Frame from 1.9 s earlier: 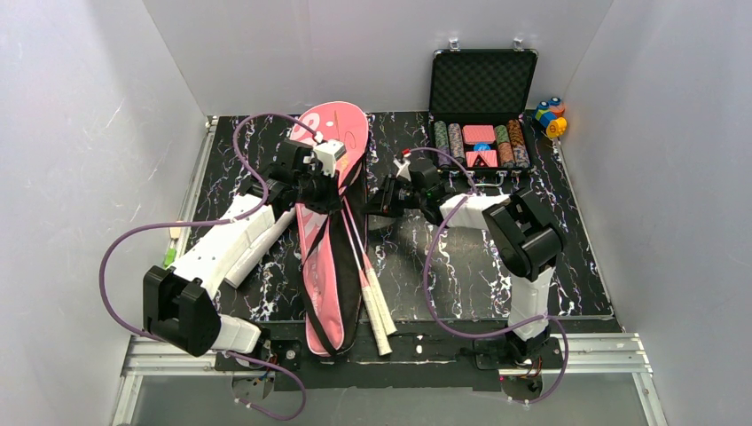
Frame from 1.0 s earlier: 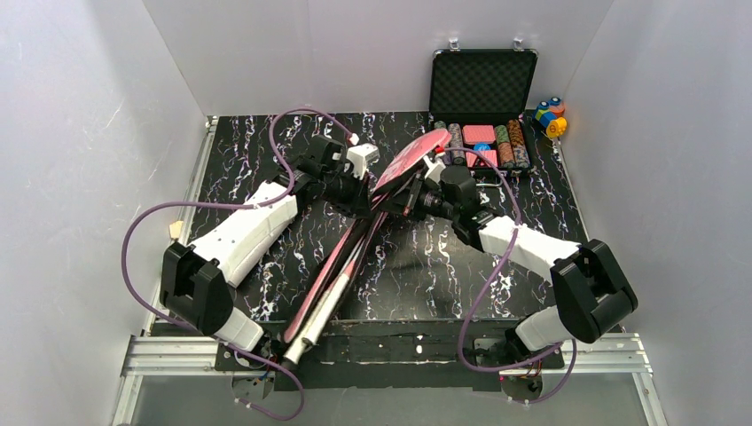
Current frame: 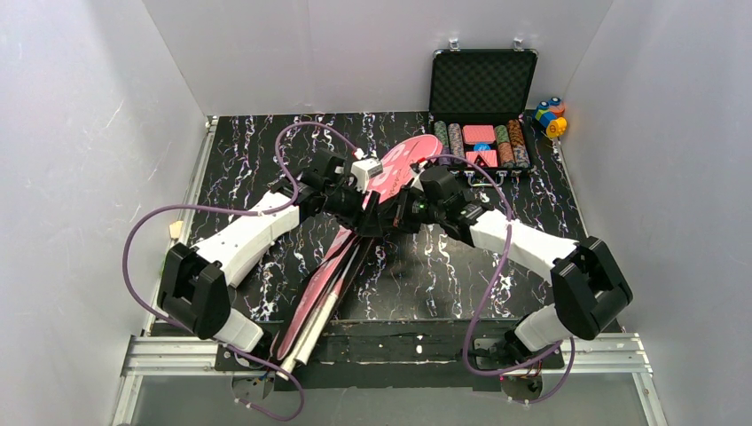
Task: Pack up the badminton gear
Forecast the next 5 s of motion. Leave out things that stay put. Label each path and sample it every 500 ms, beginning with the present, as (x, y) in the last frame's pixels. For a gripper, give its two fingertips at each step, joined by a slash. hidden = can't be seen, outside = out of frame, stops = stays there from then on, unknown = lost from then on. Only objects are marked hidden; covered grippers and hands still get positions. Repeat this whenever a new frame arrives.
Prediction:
robot's left gripper: (371, 226)/(382, 233) (362, 230)/(378, 247) (362, 237)/(369, 245) stops
robot's right gripper: (375, 225)/(375, 225) (371, 220)/(371, 220) (370, 220)/(370, 220) (376, 207)/(384, 212) (439, 177)/(446, 185) (433, 177)/(439, 184) (429, 177)/(433, 181) (426, 170)/(429, 173) (425, 173)/(425, 173) (402, 190)/(402, 190) (373, 228)/(373, 228)

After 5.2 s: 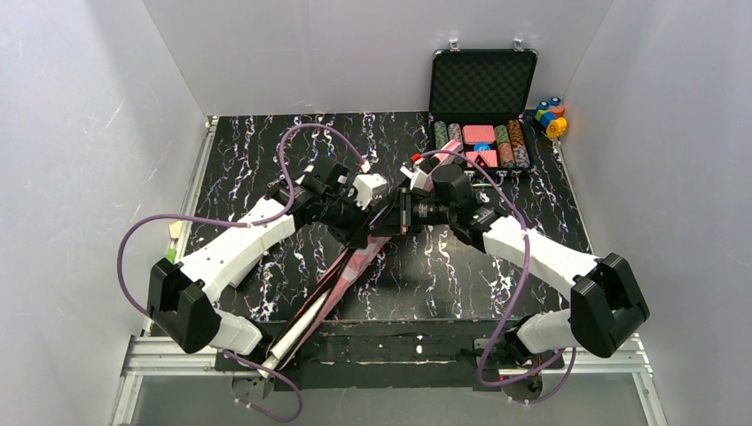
pink racket bag: (367, 244) (368, 246) (368, 246) (369, 246) (371, 239) (376, 222) (357, 215) (362, 217) (359, 217) (358, 217) (365, 219)
white-handled badminton racket: (358, 248) (358, 253) (359, 253) (360, 253) (363, 245) (368, 232) (354, 226) (356, 228) (353, 228) (354, 228) (368, 229)
white-handled badminton racket: (363, 245) (364, 248) (364, 248) (365, 248) (367, 240) (369, 224) (356, 218) (359, 220) (356, 220) (356, 220) (367, 222)
robot's left gripper: (362, 240)/(366, 244) (346, 210)/(362, 221) (368, 214)/(380, 222) (381, 223)/(382, 224) (382, 202)/(382, 202) (371, 185)/(371, 185) (361, 182)/(361, 182) (359, 182)/(359, 182) (356, 183)/(356, 183) (355, 183)/(355, 183) (331, 163)/(349, 165)
robot's right gripper: (372, 233)/(372, 233) (372, 237)/(372, 237) (369, 240)/(369, 240) (368, 239)/(368, 239) (355, 249)/(355, 249) (353, 271)/(354, 271) (353, 257)/(376, 251) (337, 242)/(364, 236) (330, 241)/(358, 235) (336, 240)/(345, 238) (366, 243)/(366, 243)

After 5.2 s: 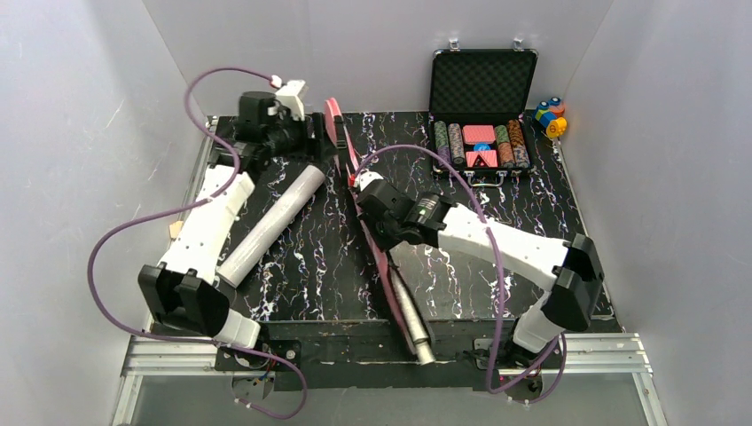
pink racket bag: (369, 220) (368, 203) (359, 207) (347, 220) (341, 226) (343, 220) (342, 216) (332, 210) (326, 204) stops
white-handled badminton racket: (374, 229) (379, 204) (371, 207) (359, 222) (353, 228) (354, 222) (353, 218) (343, 208) (337, 196) stops
white-handled badminton racket: (371, 222) (374, 198) (365, 202) (353, 219) (347, 226) (348, 220) (347, 216) (337, 206) (331, 196) stops
robot's left gripper: (314, 148)/(337, 151) (314, 148)/(332, 177) (318, 164)/(324, 209) (341, 183)/(337, 225) (345, 193)/(337, 233) (341, 211)/(340, 214) (341, 214)/(340, 215) (335, 206)/(335, 207) (337, 192)/(338, 192) stops
robot's right gripper: (379, 239)/(379, 239) (399, 210)/(399, 209) (394, 213)/(394, 212) (378, 222)/(378, 222) (376, 222)/(376, 222) (379, 220)/(379, 219) (368, 223)/(368, 222) (374, 211)/(392, 196) (404, 210)/(426, 207) (412, 198)/(428, 202) (516, 154)/(516, 154)

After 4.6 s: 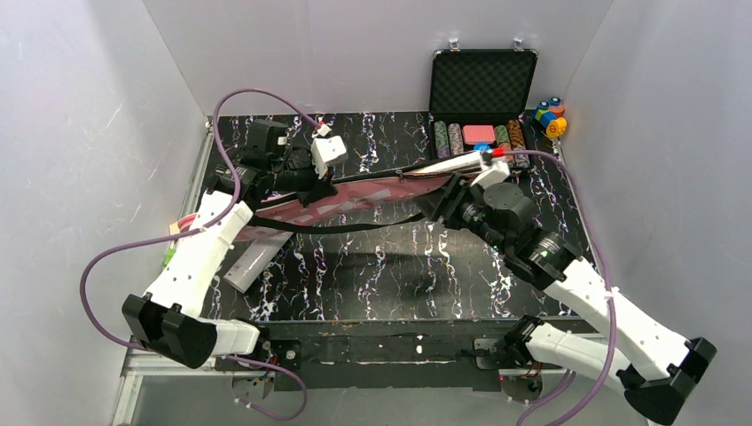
white-handled badminton racket: (336, 192) (338, 193) (340, 194) (340, 195) (340, 195) (338, 198) (334, 202) stops
white-handled badminton racket: (330, 192) (331, 192) (332, 193) (333, 194) (333, 194) (332, 196) (328, 200) stops
robot's right gripper: (416, 196)/(431, 201) (517, 154)/(517, 154) (520, 160)/(520, 160) (506, 161)/(506, 161) (512, 161)/(512, 161) (511, 155)/(511, 155) (485, 162)/(485, 162) (467, 173)/(467, 173) (503, 167)/(503, 167) stops

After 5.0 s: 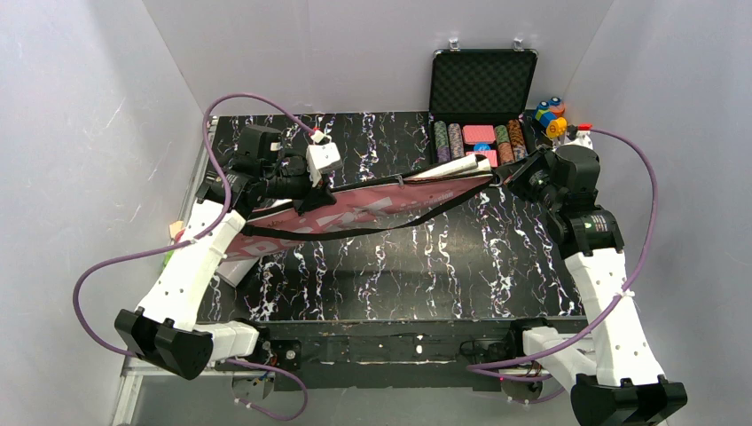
robot's right gripper: (500, 168)/(500, 168) (497, 167)/(497, 167) (495, 180)/(495, 180) (483, 181)/(483, 181) (481, 184)/(481, 184) (482, 159)/(486, 162) (415, 197)/(424, 203) (395, 185)/(402, 191) (396, 183)/(397, 184) (408, 185)/(408, 185) (461, 175)/(461, 175)

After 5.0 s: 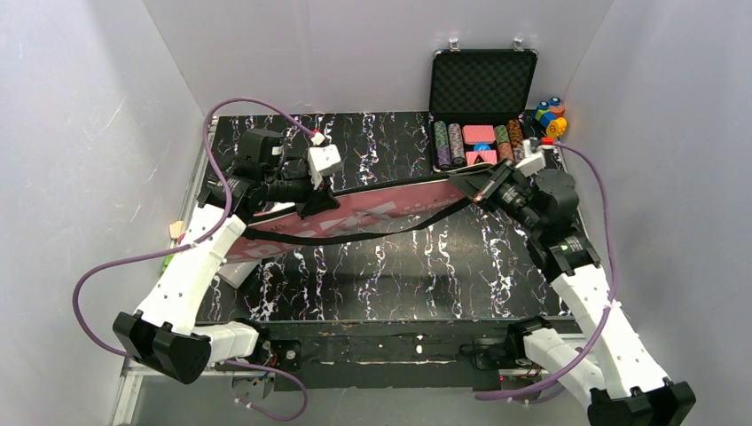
pink racket bag: (330, 217) (330, 217) (354, 207) (380, 206) (395, 215) (392, 228) (388, 238) stops
robot's left gripper: (339, 202)/(339, 203) (338, 203)/(339, 204) (338, 205)/(338, 206) (375, 189)/(375, 190) (412, 211)/(412, 212) (415, 210)/(417, 219) (402, 223)/(417, 251) (319, 162)/(349, 179) (251, 200)/(282, 199) (254, 209)/(282, 205) (261, 207)/(290, 208)
robot's right gripper: (452, 177)/(452, 177) (494, 174)/(494, 174) (499, 180)/(500, 183) (529, 166)/(541, 183) (532, 168)/(544, 188) (521, 174)/(532, 193) (515, 175)/(527, 197) (503, 181)/(520, 204) (498, 191)/(520, 211) (511, 210)/(539, 223) (503, 215)/(533, 222)

